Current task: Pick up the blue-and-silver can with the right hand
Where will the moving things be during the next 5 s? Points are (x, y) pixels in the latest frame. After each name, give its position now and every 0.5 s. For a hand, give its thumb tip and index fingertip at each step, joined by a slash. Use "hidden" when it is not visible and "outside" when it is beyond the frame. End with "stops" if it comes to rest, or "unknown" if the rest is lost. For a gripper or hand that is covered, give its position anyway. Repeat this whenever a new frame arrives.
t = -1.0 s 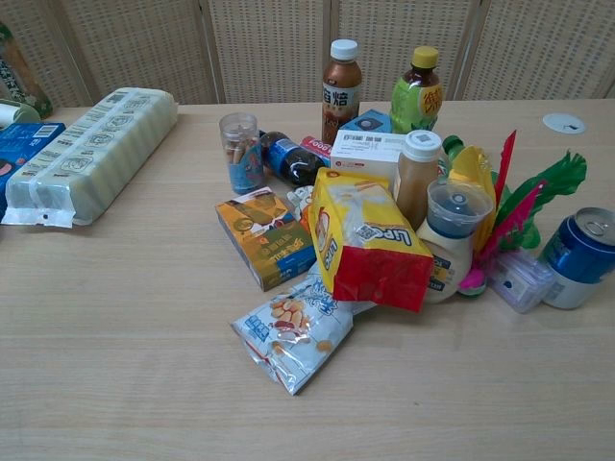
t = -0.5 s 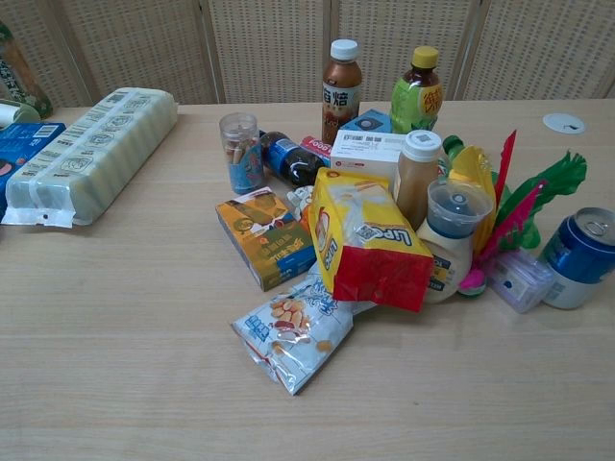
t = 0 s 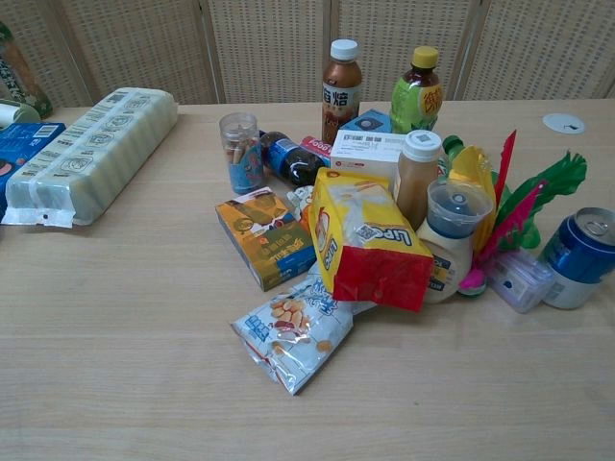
blue-and-silver can: (579, 257) (579, 257) (579, 257) (579, 257) (579, 257) (579, 252) (579, 244) (589, 238) (605, 213) (613, 141) (613, 42)
right robot hand: outside outside outside (577, 268)/(579, 207) (560, 267)/(566, 210) (548, 263)/(562, 206) (548, 252)/(573, 193) (567, 246)/(584, 176) (593, 222)/(602, 139) outside outside

